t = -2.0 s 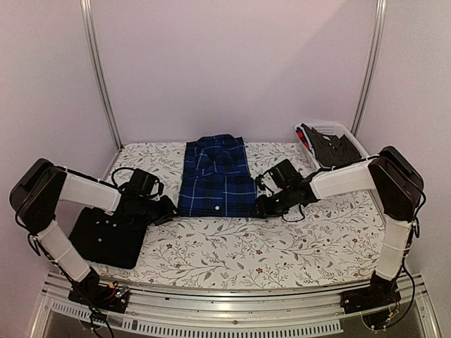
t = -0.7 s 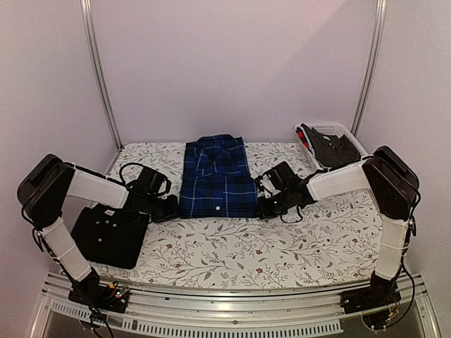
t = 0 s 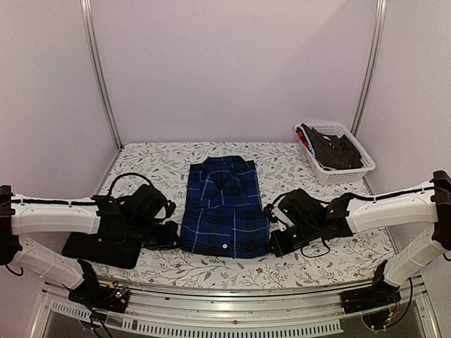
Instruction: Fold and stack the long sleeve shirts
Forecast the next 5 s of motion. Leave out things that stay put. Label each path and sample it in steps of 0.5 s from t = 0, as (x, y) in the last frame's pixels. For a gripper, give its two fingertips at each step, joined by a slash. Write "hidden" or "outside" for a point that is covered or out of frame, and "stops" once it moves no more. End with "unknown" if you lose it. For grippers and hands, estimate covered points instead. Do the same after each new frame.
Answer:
blue plaid shirt: (224, 210) (219, 195) (221, 185) (236, 222) (237, 221) (233, 212) (232, 209) stops
robot's left gripper: (182, 245)/(182, 245) (177, 201)/(177, 201) (194, 183)/(194, 183) (201, 212)/(201, 212) (197, 196)/(197, 196) (200, 188)/(200, 188) (188, 174)/(199, 169) (197, 187)/(198, 187) (200, 209)/(200, 209) (201, 221)/(201, 221) (203, 203)/(204, 203)
robot's right gripper: (268, 248)/(268, 248) (251, 188)/(251, 188) (247, 180)/(247, 180) (267, 213)/(267, 213) (274, 194)/(274, 194) (271, 193)/(271, 193) (267, 183)/(279, 184) (238, 172)/(242, 172) (241, 188)/(244, 188) (242, 182)/(247, 182) (253, 183)/(258, 183)

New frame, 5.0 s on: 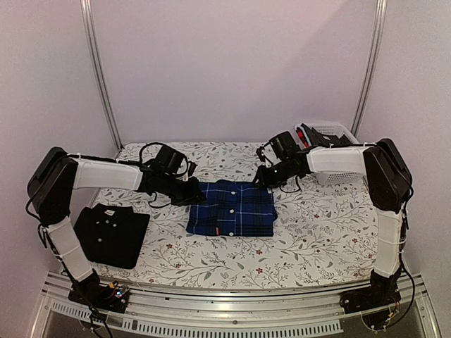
robot's left gripper: (203, 200)/(205, 200) (205, 188)/(206, 187) (204, 188)/(205, 187) (203, 187)/(205, 187) (201, 180)/(205, 178) (185, 189)/(194, 184) (184, 207)/(194, 201) (190, 215)/(201, 211) (196, 212)/(203, 209) (194, 211)/(203, 207) (202, 210)/(202, 210)
robot's right gripper: (254, 184)/(259, 184) (260, 186)/(267, 186) (226, 201)/(234, 199) (235, 217)/(244, 215) (257, 229)/(268, 227) (256, 215)/(272, 213) (268, 198)/(283, 198) (266, 208)/(278, 208) (268, 211)/(277, 211) stops

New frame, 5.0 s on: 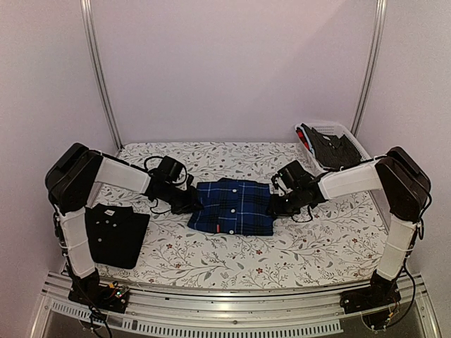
blue plaid shirt: (232, 207) (216, 211) (207, 206) (197, 193) (184, 176) (188, 178) (202, 184) (224, 199) (224, 199) (224, 199) (227, 202)
robot's left gripper: (202, 210)/(202, 210) (183, 204)/(184, 204) (176, 192)/(176, 192) (181, 168)/(181, 168) (198, 157)/(199, 157) (200, 157)/(200, 157) (237, 166)/(244, 164) (224, 169)/(239, 164) (175, 200)/(185, 195) (176, 203)/(182, 199) (182, 210)/(187, 207)
robot's right gripper: (267, 212)/(274, 212) (261, 209)/(270, 209) (240, 211)/(245, 211) (224, 208)/(228, 208) (185, 204)/(190, 205) (195, 205)/(202, 206) (252, 167)/(263, 171) (264, 183)/(278, 185) (264, 201)/(276, 201) (265, 204)/(270, 204) (261, 230)/(263, 230)

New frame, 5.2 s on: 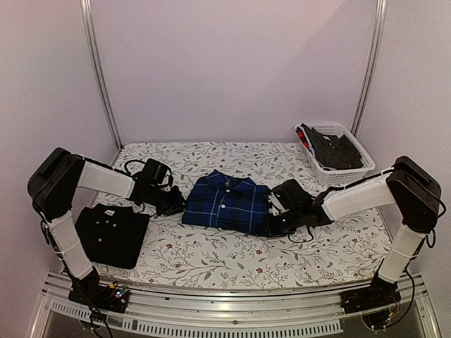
blue plaid shirt: (228, 204) (228, 204) (228, 204) (228, 204) (231, 207) (235, 215) (238, 213) (245, 207) stops
robot's left gripper: (184, 210)/(189, 207) (181, 205)/(186, 202) (182, 204)/(188, 200) (191, 201)/(193, 200) (198, 201)/(198, 201) (201, 227)/(201, 227) (205, 221)/(205, 221) (208, 212)/(208, 212) stops
robot's right gripper: (259, 231)/(264, 231) (267, 199)/(278, 200) (262, 193)/(272, 196) (260, 194)/(269, 197) (263, 196)/(268, 198) (263, 196)/(274, 197) (223, 177)/(235, 175) (220, 186)/(232, 184) (224, 182)/(236, 182) (225, 183)/(231, 183) (228, 180)/(228, 180)

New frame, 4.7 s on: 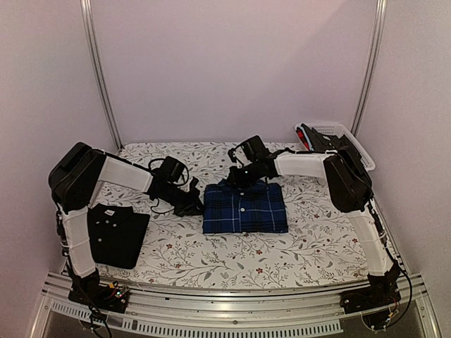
blue plaid shirt: (245, 207) (243, 205) (242, 204) (241, 204) (240, 205) (240, 205) (240, 205) (240, 206) (248, 206) (264, 208) (276, 213)
black buttoned shirt: (109, 236) (109, 236) (109, 236) (109, 236) (109, 236) (109, 236) (109, 236) (109, 236) (109, 236) (115, 232) (145, 218)
robot's left gripper: (207, 213)/(207, 213) (205, 208)/(205, 208) (206, 218)/(206, 218) (198, 222)/(204, 219) (208, 196)/(212, 194) (209, 202)/(213, 200) (161, 199)/(172, 194) (120, 226)/(139, 211) (124, 232)/(143, 217) (131, 229)/(149, 213) (157, 215)/(176, 202)
robot's right gripper: (227, 183)/(228, 183) (228, 166)/(228, 166) (226, 158)/(227, 158) (218, 173)/(229, 172) (245, 197)/(254, 196) (249, 206)/(264, 204) (226, 201)/(250, 193) (229, 216)/(253, 207) (237, 218)/(262, 211) (254, 220)/(279, 215) (266, 224)/(292, 220)

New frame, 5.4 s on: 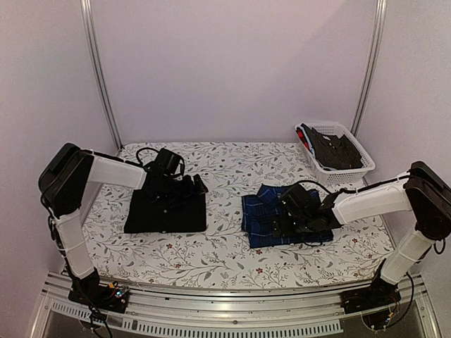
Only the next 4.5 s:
blue plaid shirt: (285, 216) (288, 218) (288, 218) (288, 218) (288, 218) (287, 218) (286, 219) (280, 214) (265, 197) (223, 184)
black buttoned shirt: (167, 208) (181, 205) stops
robot's left gripper: (187, 203)/(208, 191) (204, 199)/(225, 189) (221, 186)/(243, 179) (240, 220)/(259, 218) (245, 221)/(262, 219) (250, 220)/(262, 219) (257, 222)/(258, 221) (251, 212)/(251, 212) (240, 192)/(240, 192) (188, 183)/(189, 183)
robot's right gripper: (273, 227)/(299, 224) (275, 228)/(301, 224) (296, 189)/(321, 193) (320, 204)/(340, 210) (323, 213)/(337, 220) (316, 211)/(326, 216) (310, 214)/(313, 215) (307, 209)/(308, 209) (294, 187)/(295, 188) (240, 174)/(241, 174)

